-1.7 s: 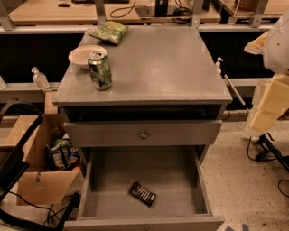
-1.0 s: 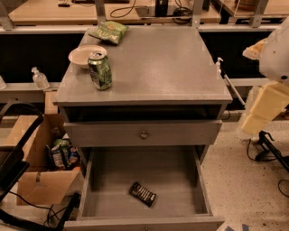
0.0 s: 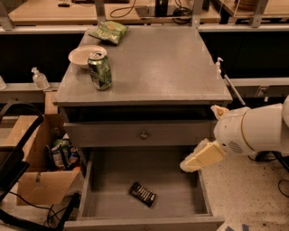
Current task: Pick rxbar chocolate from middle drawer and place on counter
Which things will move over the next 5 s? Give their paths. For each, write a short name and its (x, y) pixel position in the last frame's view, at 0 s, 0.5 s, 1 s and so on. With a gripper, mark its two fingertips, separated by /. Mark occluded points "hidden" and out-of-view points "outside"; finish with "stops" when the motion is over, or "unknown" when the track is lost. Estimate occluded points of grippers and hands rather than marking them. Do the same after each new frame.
white robot gripper with yellow fingers: (182, 167)/(212, 107) (176, 168)/(209, 109) (168, 182)/(202, 129) (161, 197)/(195, 149) (154, 204)/(186, 160) (151, 201)/(181, 161) (148, 199)/(176, 159) (144, 199)/(172, 159) (140, 203)/(165, 164) (135, 207)/(158, 168) (135, 208)/(154, 173)

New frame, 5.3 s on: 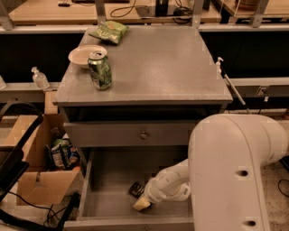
black rxbar chocolate bar: (143, 194) (143, 194) (144, 194) (145, 197) (152, 197) (171, 177) (190, 157) (200, 150) (204, 144) (206, 126) (208, 88)
white robot gripper with yellow fingers: (135, 208)/(153, 176) (135, 205)/(150, 180) (139, 197)/(144, 189) (140, 200)/(146, 190) (147, 201)/(153, 187) (165, 181)/(171, 167) (183, 158)/(190, 147) (192, 151)/(200, 139) (196, 145)/(203, 132) (198, 127)/(205, 116) (200, 90)/(206, 81)

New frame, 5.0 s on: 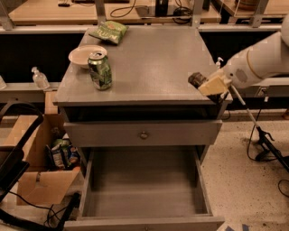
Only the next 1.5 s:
black rxbar chocolate bar: (208, 88) (197, 68) (181, 51) (180, 52)
white robot gripper with yellow fingers: (200, 90)/(206, 81) (188, 70)/(195, 62) (173, 53)/(180, 45) (172, 54)/(179, 46)

